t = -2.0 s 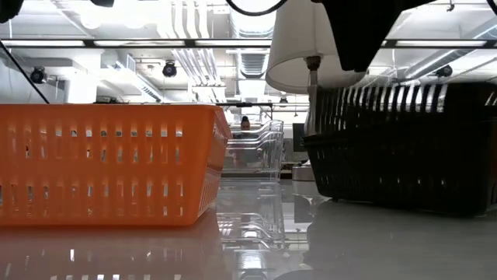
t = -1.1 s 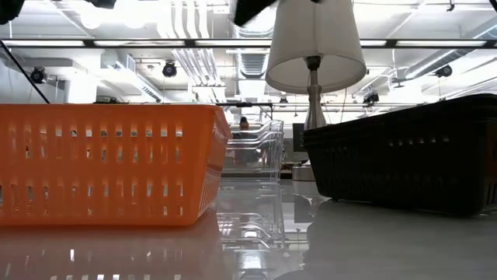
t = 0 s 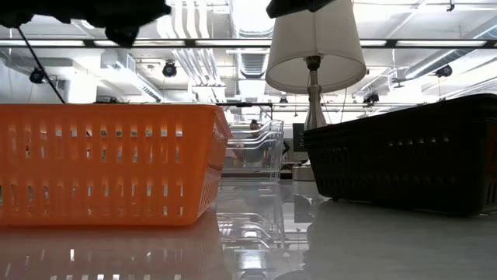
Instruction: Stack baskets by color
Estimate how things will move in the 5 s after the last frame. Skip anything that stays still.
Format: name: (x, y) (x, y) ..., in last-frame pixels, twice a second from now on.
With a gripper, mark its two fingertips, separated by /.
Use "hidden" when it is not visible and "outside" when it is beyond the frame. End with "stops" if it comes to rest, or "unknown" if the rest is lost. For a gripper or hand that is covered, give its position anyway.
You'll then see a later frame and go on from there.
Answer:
orange plastic basket: (105, 164) (105, 164) (105, 164) (105, 164) (104, 164) (103, 162) (101, 161) (106, 70) (29, 49) hidden hidden
robot's left gripper: (168, 9)/(164, 1) (186, 57)/(181, 46) (173, 68)/(165, 51) (188, 84)/(182, 70) (181, 137)/(170, 126) (176, 144)/(165, 134) (165, 144)/(163, 143) (169, 81)/(169, 80) outside outside outside
robot's right gripper: (265, 29)/(265, 29) (290, 4)/(290, 4) (305, 9)/(305, 9) (317, 12)/(317, 12) (317, 18)/(317, 18) (317, 18)/(317, 18) stops

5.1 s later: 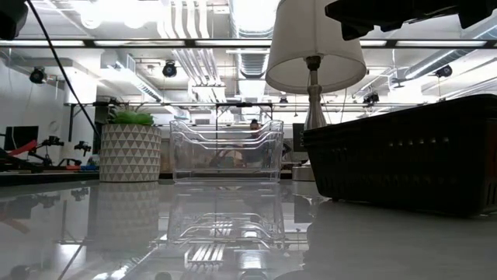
robot's right gripper: (318, 22)/(318, 22) (318, 22)/(318, 22) (318, 22)/(318, 22) (318, 22)/(318, 22) (318, 22)/(318, 22) (319, 24)/(319, 24) (319, 25)/(319, 25) (320, 31)/(320, 31) stops

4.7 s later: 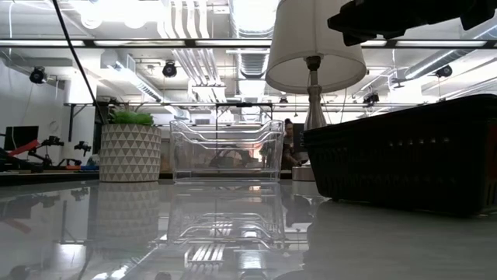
robot's left gripper: outside outside outside (44, 15)/outside outside (178, 22)/(177, 22) (165, 23)/(165, 23) (165, 31)/(165, 31) stops
robot's right gripper: (321, 34)/(321, 34) (321, 34)/(321, 34) (321, 35)/(321, 35) (322, 38)/(322, 38) (323, 35)/(323, 35) (339, 10)/(339, 10) outside (429, 59)/(429, 59) outside outside outside

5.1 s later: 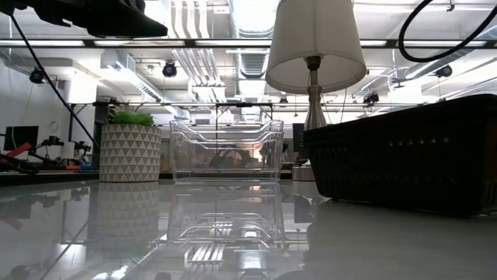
orange plastic basket: hidden hidden hidden (455, 25) (384, 26) (318, 45) (318, 64) (305, 63) (295, 63) (283, 54) (271, 51)
robot's left gripper: (165, 30)/(165, 30) (165, 30)/(165, 30) (169, 2)/(169, 2) outside outside outside outside outside (275, 19)/(267, 16) (267, 10)/(267, 10) (262, 7)/(262, 7)
robot's right gripper: outside outside outside outside outside (302, 31)/(302, 31) (317, 50)/(316, 50) (305, 47)/(305, 47) (302, 45)/(302, 45) (297, 38)/(286, 46) outside/(281, 12)

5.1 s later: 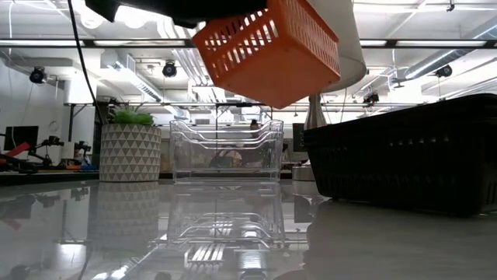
orange plastic basket: (269, 51) (198, 27) hidden hidden hidden hidden hidden hidden hidden hidden hidden
robot's left gripper: (260, 2)/(260, 2) outside outside outside outside outside outside outside outside outside outside

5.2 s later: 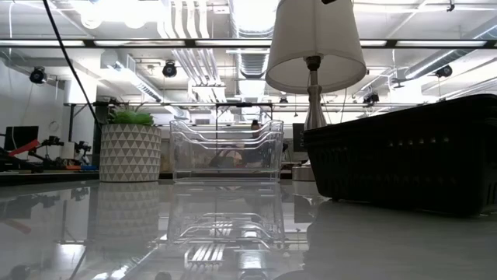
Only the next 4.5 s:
robot's left gripper: outside outside outside outside (195, 43)/(193, 40) (196, 52)/(197, 51) (195, 52)/(196, 52) (195, 53)/(195, 53) (194, 54)/(194, 54) (194, 49)/(193, 49)
robot's right gripper: outside outside outside outside/(304, 11) (349, 85)/(349, 92) (404, 106)/(397, 109) (432, 112)/(422, 116) (437, 115)/(429, 119) (428, 140)/(426, 141) (350, 121)/(350, 121)

